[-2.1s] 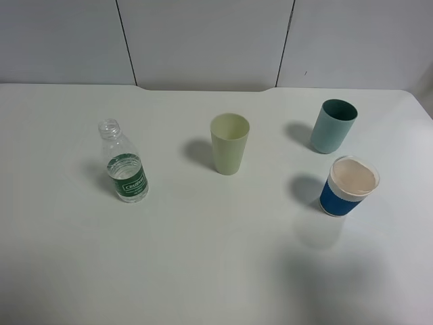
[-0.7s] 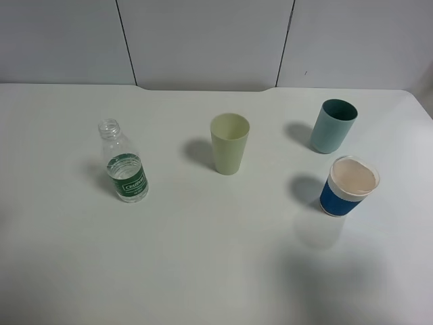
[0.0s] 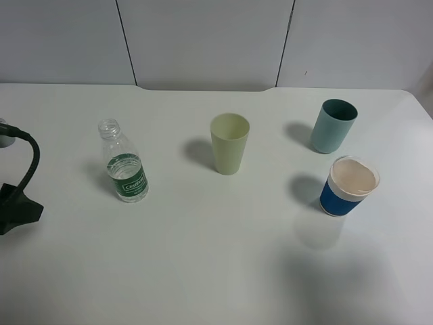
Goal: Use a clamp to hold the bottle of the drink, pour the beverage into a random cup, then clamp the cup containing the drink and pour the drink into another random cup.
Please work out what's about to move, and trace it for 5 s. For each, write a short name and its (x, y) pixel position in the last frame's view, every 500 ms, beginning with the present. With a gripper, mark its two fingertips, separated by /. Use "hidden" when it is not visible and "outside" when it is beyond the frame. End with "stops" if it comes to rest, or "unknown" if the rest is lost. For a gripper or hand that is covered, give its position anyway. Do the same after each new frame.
clear bottle with green label: (124, 166) (124, 166) (124, 166) (124, 166) (124, 166) (124, 166) (124, 166) (124, 166) (125, 165) (107, 151) (99, 123)
left gripper: (43, 208)/(0, 193) (74, 200)/(20, 188) (110, 190)/(58, 175) (130, 183)/(82, 167) (138, 181)/(92, 165) (144, 191)/(101, 173) (153, 189)/(110, 171) (156, 181)/(116, 166) (148, 178)/(120, 168) (131, 165)/(102, 156) (122, 142)/(93, 130)

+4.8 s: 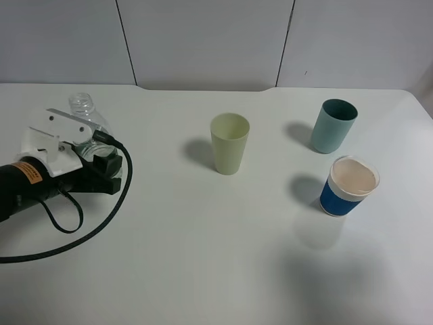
clear bottle with green label: (97, 143) (100, 101) (104, 80) (115, 80) (135, 89) (144, 92) (153, 95) (161, 94) (167, 92) (171, 85) (175, 77)
left gripper: (122, 159)/(93, 149) (123, 122)/(93, 110) (125, 103)/(96, 88) (131, 102)/(106, 82) (146, 110)/(124, 81) (153, 114)/(133, 77) (161, 117)/(141, 72) (165, 117)/(150, 68) (168, 115)/(159, 65) (169, 107)/(166, 59) (167, 94)/(171, 52)

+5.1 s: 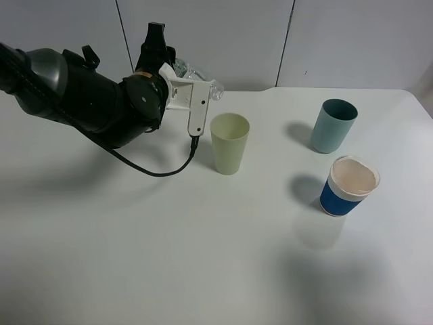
clear bottle with green label: (176, 75) (176, 71) (174, 69) (172, 63) (170, 59) (172, 51) (180, 41) (190, 29) (185, 35) (172, 49) (160, 62)
left gripper: (166, 91)/(173, 50) (165, 87)/(174, 47) (163, 84)/(171, 45) (158, 78)/(168, 40) (157, 73)/(168, 36) (158, 64)/(173, 29) (162, 52)/(183, 21) (170, 36)/(195, 13) (173, 45)/(184, 24) (173, 64)/(164, 42) (173, 82)/(144, 61)

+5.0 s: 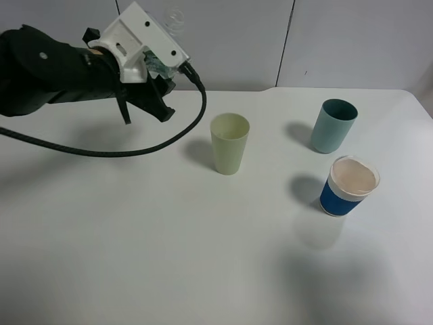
clear bottle with green label: (159, 63) (99, 101) (101, 125) (107, 141) (113, 158) (117, 162) stops
left gripper: (173, 84)/(142, 62) (124, 126)/(85, 110) (131, 144)/(88, 132) (134, 159)/(96, 146) (136, 173)/(104, 160) (140, 178)/(106, 161) (139, 180)/(97, 158) (123, 178)/(78, 157) (103, 161)/(51, 142) (52, 94)/(0, 74) outside

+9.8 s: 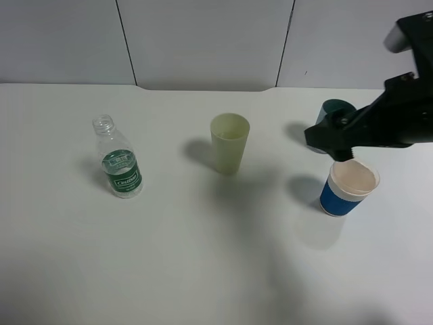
right gripper: (306, 139)/(308, 130) (250, 171)/(250, 163) (232, 183)/(232, 175) (220, 194)/(219, 186) (221, 194)/(220, 186) (229, 192)/(228, 183) (237, 189)/(237, 179) (246, 187)/(245, 176) (247, 189)/(247, 178) (236, 186)/(235, 175) (229, 191)/(228, 179)

